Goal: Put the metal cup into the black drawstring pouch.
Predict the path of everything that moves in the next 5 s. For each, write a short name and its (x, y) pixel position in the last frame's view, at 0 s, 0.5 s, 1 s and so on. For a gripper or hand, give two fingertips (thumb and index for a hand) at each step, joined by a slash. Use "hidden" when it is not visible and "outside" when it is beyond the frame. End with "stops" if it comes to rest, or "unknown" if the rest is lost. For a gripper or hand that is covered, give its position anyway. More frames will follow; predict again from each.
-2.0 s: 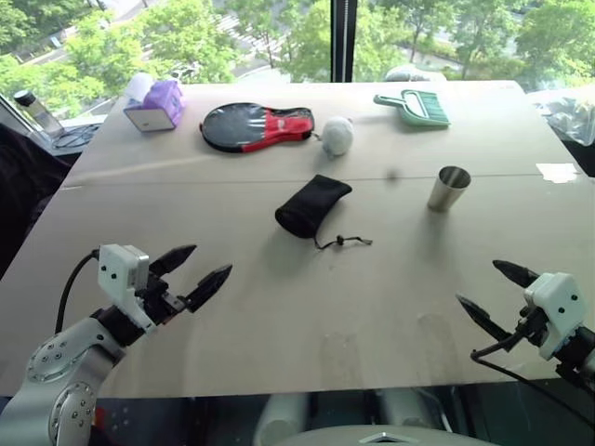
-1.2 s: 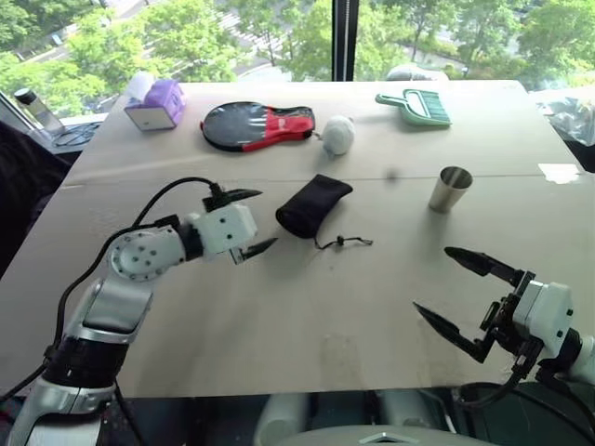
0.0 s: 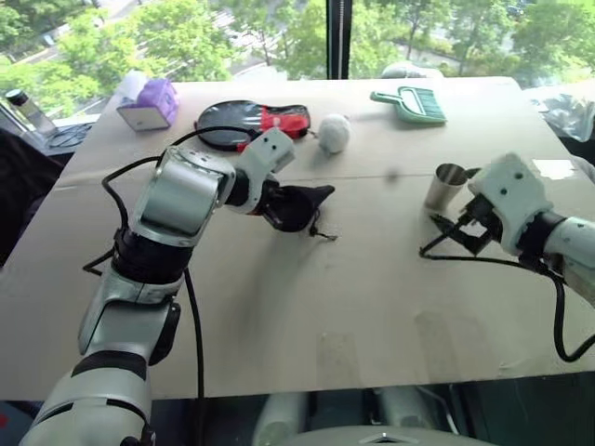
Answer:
black drawstring pouch: (299, 206) (303, 212) (309, 202) (340, 203) (337, 199) (324, 176) (326, 165) (321, 158) (315, 156) (315, 149) (318, 139)
metal cup: (445, 187) (448, 185) (439, 179) (376, 200) (363, 216) (343, 195) (350, 170) (347, 165) (338, 173) hidden hidden
left gripper: (294, 198)/(297, 204) (305, 216)/(307, 221) (315, 199)/(317, 204) (358, 195)/(358, 201) (356, 204)/(356, 209) (353, 193)/(353, 197) (351, 185)/(351, 190) (346, 177)/(345, 182) (352, 164)/(351, 168) (361, 152)/(361, 156) (363, 152)/(363, 157)
right gripper: (430, 215)/(465, 172) (428, 200)/(455, 180) (424, 193)/(437, 175) (355, 203)/(372, 193) (349, 221)/(361, 208) (332, 199)/(344, 188) (339, 176)/(352, 164) (334, 172)/(348, 160) (322, 179)/(336, 167) (318, 170)/(331, 159) (330, 164)/(341, 155)
human hand: outside outside outside outside outside outside (575, 84)/(574, 72) (589, 77)/(585, 71) outside outside outside

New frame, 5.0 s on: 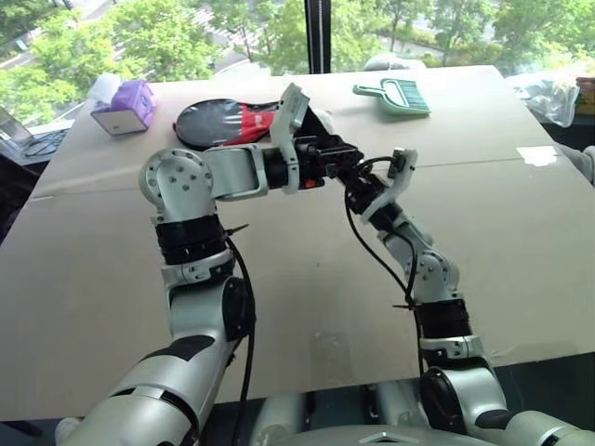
black drawstring pouch: (318, 139) (316, 141) (311, 141) (317, 145) (311, 165) (314, 172) (314, 179) (315, 186) (317, 201) (305, 186) (311, 189)
metal cup: hidden hidden hidden (340, 161) (332, 175) hidden hidden hidden hidden hidden hidden
left gripper: (363, 152)/(363, 157) (364, 141)/(364, 146) (358, 146)/(358, 151) (354, 157)/(354, 161) (352, 164)/(352, 169) (353, 171)/(353, 176) (353, 177)/(353, 182) (356, 183)/(356, 188) (353, 203)/(353, 208) (342, 190)/(342, 195) (337, 189)/(339, 194)
right gripper: (330, 164)/(341, 155) (316, 165)/(330, 154) (315, 164)/(329, 153) (326, 165)/(338, 156) (314, 187)/(328, 174) (310, 195)/(325, 182) (307, 201)/(323, 185) (308, 207)/(324, 190) (319, 222)/(333, 207) (305, 207)/(319, 194) (305, 200)/(323, 184)
human hand: outside outside (589, 149)/(587, 140) (586, 153)/(584, 143) outside (571, 95)/(573, 74) outside outside outside outside outside

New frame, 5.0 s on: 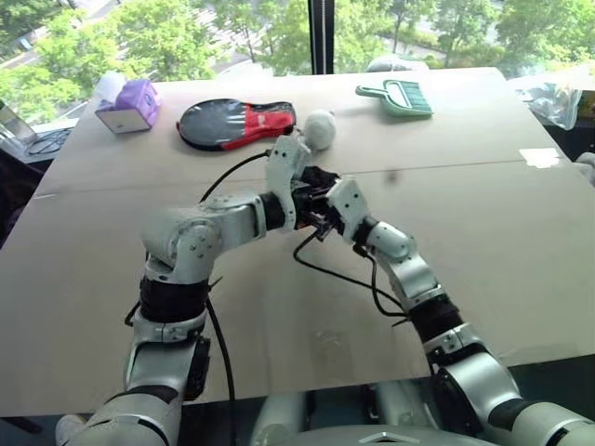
black drawstring pouch: (311, 189) (327, 204) (325, 218) (292, 203) (301, 210) (306, 216) (314, 205) (311, 229) (312, 242) (312, 227) (329, 216)
metal cup: hidden (346, 204) (343, 219) (321, 219) (372, 225) (373, 232) (353, 219) (340, 194) (333, 216) (350, 213) (403, 158)
left gripper: (337, 189)/(339, 194) (352, 207)/(355, 214) (345, 227)/(347, 232) (308, 193)/(309, 200) (314, 197)/(313, 203) (316, 212)/(315, 218) (321, 211)/(319, 217) (315, 244)/(313, 249) (317, 251)/(314, 256) (309, 235)/(309, 241) (323, 208)/(323, 214)
right gripper: (305, 200)/(323, 184) (323, 219)/(337, 196) (318, 234)/(332, 212) (307, 229)/(318, 210) (353, 233)/(366, 220) (353, 240)/(367, 226) (333, 227)/(347, 213) (322, 205)/(334, 192) (313, 226)/(324, 211) (331, 223)/(344, 207) (384, 166)/(399, 155)
human hand: outside outside (575, 159)/(565, 147) (561, 145)/(549, 131) (572, 156)/(562, 146) outside (581, 66)/(559, 71) (574, 139)/(563, 131) (565, 153)/(555, 141) (582, 171)/(574, 162) (589, 175)/(582, 166)

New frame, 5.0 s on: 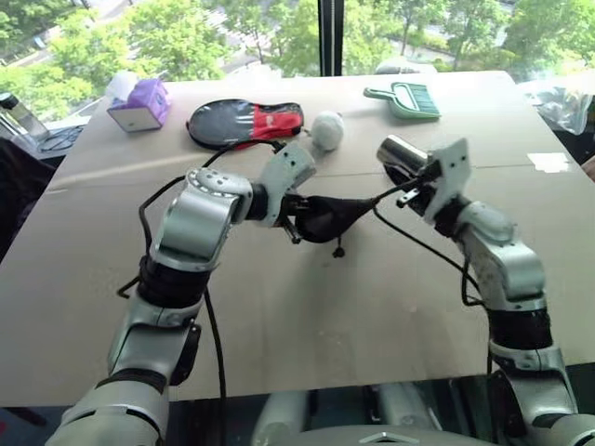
black drawstring pouch: (329, 216) (353, 214) (359, 210) (344, 205) (340, 199) (336, 203) (334, 203) (333, 201) (331, 178) (319, 191) (324, 187)
metal cup: (403, 158) (379, 206) (380, 231) (362, 216) (358, 207) (355, 213) (356, 220) (352, 207) hidden (341, 195) hidden
left gripper: (323, 208)/(323, 214) (359, 210)/(358, 216) (367, 213)/(366, 218) (364, 211)/(363, 216) (362, 204)/(361, 210) (355, 211)/(355, 216) (353, 211)/(352, 216) (356, 206)/(355, 212) (355, 188)/(354, 193) (351, 187)/(351, 193) (351, 193)/(351, 199)
right gripper: (384, 166)/(399, 155) (359, 217)/(373, 204) (361, 239)/(374, 226) (343, 225)/(359, 211) (342, 216)/(355, 205) (332, 222)/(346, 209) (343, 230)/(357, 216) (345, 219)/(354, 210) (325, 200)/(335, 191) (342, 194)/(349, 189) (332, 210)/(339, 204)
human hand: (589, 175)/(582, 166) (583, 168)/(574, 158) (580, 158)/(572, 155) (579, 153)/(569, 153) (580, 157)/(572, 156) (579, 162)/(570, 155) (580, 166)/(571, 156) (580, 167)/(570, 156) (579, 167)/(569, 156) (573, 165)/(564, 154) (572, 164)/(562, 153)

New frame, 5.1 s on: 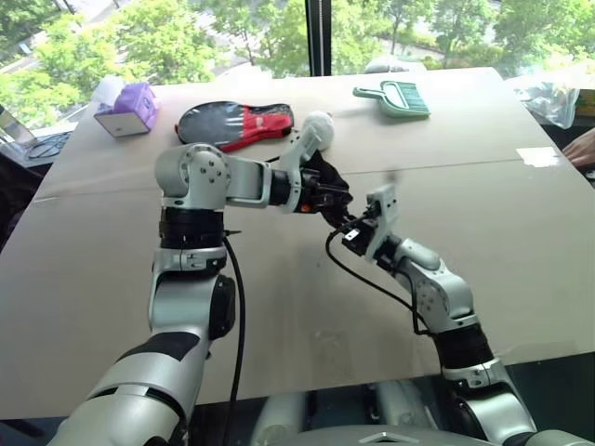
black drawstring pouch: (326, 186) (321, 195) (315, 207) (312, 212) (311, 207) (319, 189) (317, 191) (314, 201) (315, 206) (319, 204) (320, 198)
left gripper: (351, 195)/(351, 201) (346, 202)/(345, 207) (340, 210)/(339, 215) (335, 213)/(334, 219) (329, 210)/(328, 216) (339, 205)/(338, 211) (339, 203)/(338, 209) (339, 206)/(338, 212) (342, 206)/(341, 211) (345, 202)/(345, 208) (348, 198)/(347, 203)
right gripper: (329, 215)/(336, 208) (329, 219)/(335, 213) (328, 225)/(335, 219) (328, 228)/(334, 221) (320, 221)/(326, 214) (311, 204)/(317, 198) (316, 211)/(325, 203) (321, 222)/(333, 212) (325, 227)/(339, 216) (327, 222)/(340, 212) (332, 216)/(338, 210)

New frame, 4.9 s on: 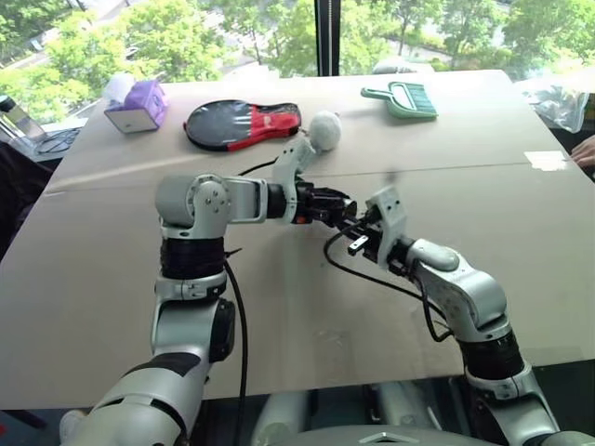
black drawstring pouch: (320, 203) (322, 181) (317, 183) (307, 203) (309, 202) (311, 201) (313, 201) (313, 202) (311, 193) (308, 179) (334, 169)
metal cup: (337, 207) hidden (330, 193) (333, 209) (337, 210) (341, 212) (342, 213) (342, 214) (339, 202) (332, 183) hidden
left gripper: (348, 201)/(347, 206) (347, 185)/(347, 190) (346, 188)/(345, 193) (330, 202)/(334, 212) (329, 203)/(337, 219) (329, 205)/(341, 225) (338, 211)/(349, 227) (345, 216)/(351, 224) (342, 204)/(345, 211) (333, 186)/(337, 192) (325, 179)/(329, 185)
right gripper: (334, 219)/(340, 214) (324, 201)/(330, 194) (326, 211)/(332, 205) (333, 227)/(338, 221) (335, 229)/(340, 223) (337, 232)/(343, 226) (339, 235)/(345, 228) (339, 235)/(345, 229) (335, 222)/(341, 216) (327, 200)/(334, 194) (314, 208)/(327, 203)

